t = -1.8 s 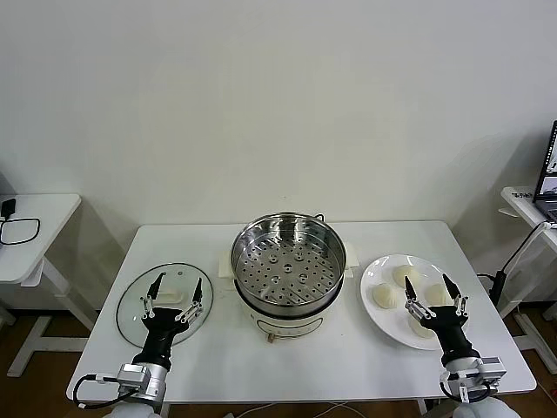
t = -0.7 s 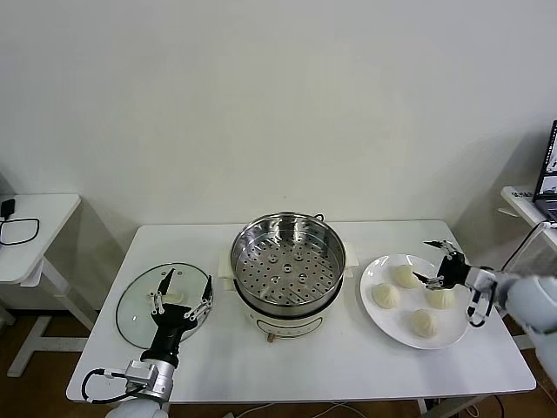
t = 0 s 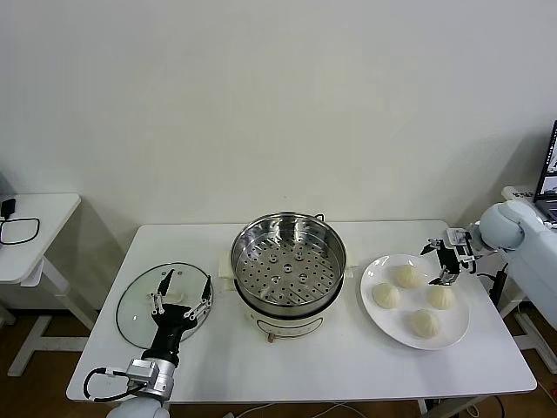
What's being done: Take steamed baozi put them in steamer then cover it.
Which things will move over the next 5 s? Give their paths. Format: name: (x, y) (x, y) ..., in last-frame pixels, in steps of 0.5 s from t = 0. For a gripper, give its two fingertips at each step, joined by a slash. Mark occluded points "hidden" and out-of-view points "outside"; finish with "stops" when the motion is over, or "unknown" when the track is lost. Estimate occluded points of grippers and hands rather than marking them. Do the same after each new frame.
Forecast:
white baozi: (406, 276) (406, 276) (406, 276) (406, 276) (408, 269) (403, 245) (361, 222) (315, 228) (303, 236) (291, 244) (288, 246)
robot's left gripper: (171, 271)/(209, 277) (167, 274)/(205, 279) (166, 275)/(204, 280) (163, 275)/(201, 281) (161, 275)/(200, 280) (160, 274)/(199, 279) (153, 274)/(193, 279) (141, 276)/(181, 281) (135, 278)/(175, 282) stops
robot's right gripper: (427, 257)/(434, 286) (417, 260)/(424, 288) (411, 262)/(417, 290) (409, 266)/(415, 288) (412, 261)/(418, 283) (398, 223)/(413, 246) (340, 215)/(366, 229) (296, 225)/(323, 230) (281, 235)/(306, 239) (277, 241)/(308, 245) (313, 215)/(344, 229)

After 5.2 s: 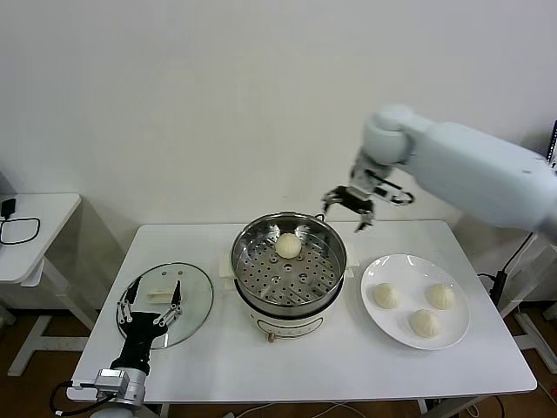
white baozi: (386, 295) (386, 295) (386, 295) (386, 295) (388, 291) (391, 288) (394, 284) (352, 273) (309, 262) (266, 251) (262, 258)
robot's left gripper: (138, 278)/(179, 282) (144, 279)/(184, 284) (149, 280)/(189, 285) (150, 280)/(189, 285) (149, 280)/(188, 284) (149, 280)/(188, 284) (150, 279)/(189, 283) (148, 276)/(187, 281) (139, 273)/(179, 278) (131, 274)/(172, 277) (130, 275)/(171, 279)
robot's right gripper: (350, 218)/(379, 239) (396, 256)/(413, 286) (397, 271)/(407, 300) (390, 278)/(398, 307) (389, 282)/(396, 310) (388, 285)/(394, 308) (398, 270)/(405, 293) (368, 238)/(375, 264) (308, 235)/(315, 261) (270, 242)/(275, 265) (263, 250)/(269, 276)

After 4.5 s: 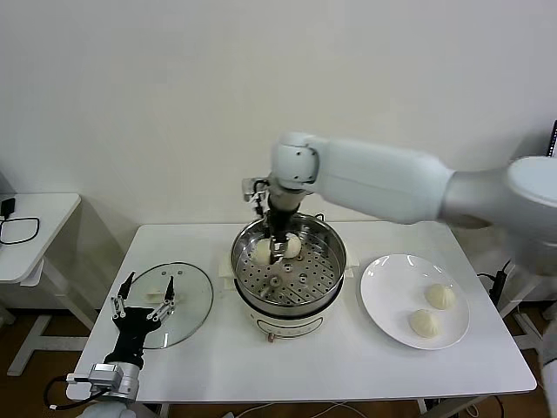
white baozi: (266, 251) (262, 258) (259, 266) stops
white baozi: (424, 323) (424, 323) (424, 323) (424, 323) (424, 323) (424, 323) (424, 323) (425, 322) (423, 298) (415, 244) (360, 218)
robot's right gripper: (270, 242)/(275, 265) (263, 250)/(269, 276) (300, 228)/(308, 257) (391, 245)/(403, 276) (426, 286)/(440, 318) (430, 303)/(443, 335) (426, 310)/(439, 341) (425, 311)/(435, 338) (433, 294)/(443, 321) (416, 228)/(430, 255) (339, 202)/(366, 220)

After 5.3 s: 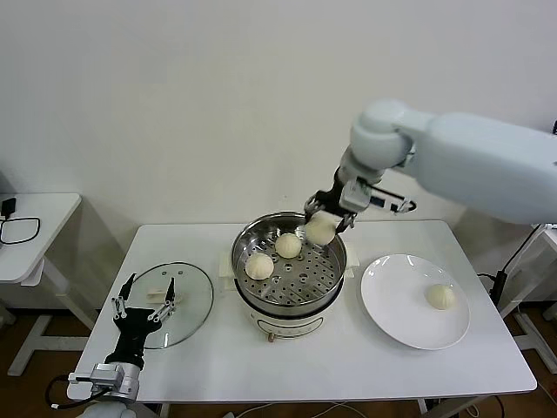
white baozi: (320, 230) (293, 270) (288, 281) (284, 290) stops
white baozi: (440, 296) (440, 296) (440, 296) (440, 296) (440, 296) (440, 296) (440, 296) (440, 296) (440, 296) (440, 296) (413, 279)
robot's right gripper: (309, 227)/(338, 238) (283, 267)/(313, 272) (276, 284)/(306, 287) (274, 281)/(309, 285) (324, 233)/(355, 252) (409, 244)/(430, 274) (439, 263)/(452, 292) (442, 279)/(453, 308) (442, 284)/(453, 313) (443, 286)/(452, 310) (445, 261)/(453, 286)

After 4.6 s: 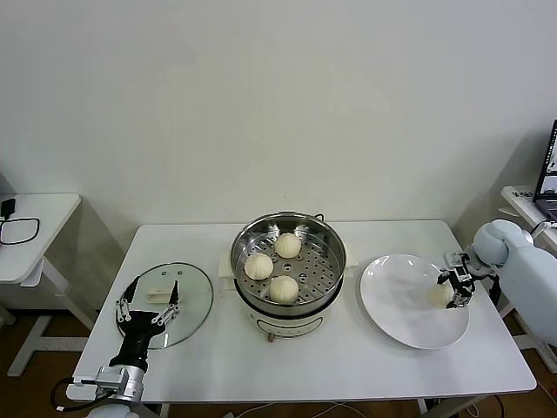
white baozi: (440, 296) (407, 274) (374, 253) (346, 249) (323, 258) (315, 264) stops
robot's left gripper: (136, 278)/(176, 282) (140, 276)/(180, 281) (136, 274)/(176, 279) (129, 275)/(169, 279) (123, 276)/(163, 279) (120, 277)/(160, 280) (125, 277)/(165, 280) (132, 272)/(171, 277) (142, 265)/(181, 270) (149, 265)/(187, 271) (134, 270)/(171, 282)
robot's right gripper: (444, 285)/(453, 309) (441, 252)/(449, 277) (384, 231)/(394, 259) (340, 235)/(350, 261) (321, 246)/(330, 270) (317, 252)/(327, 277) (325, 233)/(334, 262) (346, 193)/(343, 226) (389, 154)/(360, 178) (423, 236)/(387, 242) (433, 276)/(395, 273)

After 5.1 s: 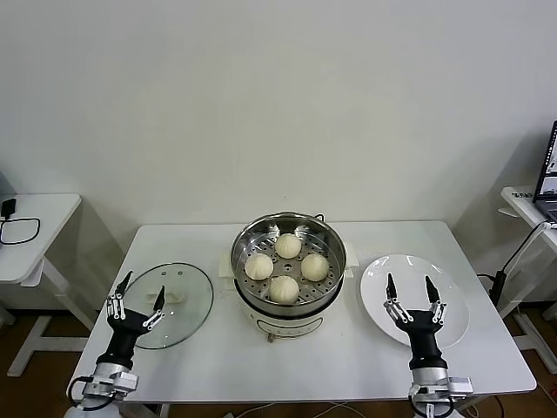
glass lid with white handle: (164, 306) (164, 306) (164, 306) (164, 306) (164, 306) (159, 301) (136, 282) (150, 262) (202, 254) (263, 255) (282, 254)
robot's left gripper: (131, 272)/(166, 286) (149, 289)/(162, 308) (153, 282)/(161, 301) (160, 272)/(165, 291) (165, 270)/(168, 285) (166, 277)/(167, 281) (144, 259)/(146, 261) (131, 223)/(133, 226) (201, 219)/(202, 222) (260, 219)/(261, 223) (283, 217)/(283, 221)
robot's right gripper: (432, 278)/(395, 276) (430, 285)/(393, 280) (430, 287)/(393, 282) (430, 289)/(393, 284) (427, 291)/(389, 287) (423, 292)/(386, 289) (422, 290)/(384, 287) (423, 290)/(385, 287) (427, 290)/(389, 287) stops

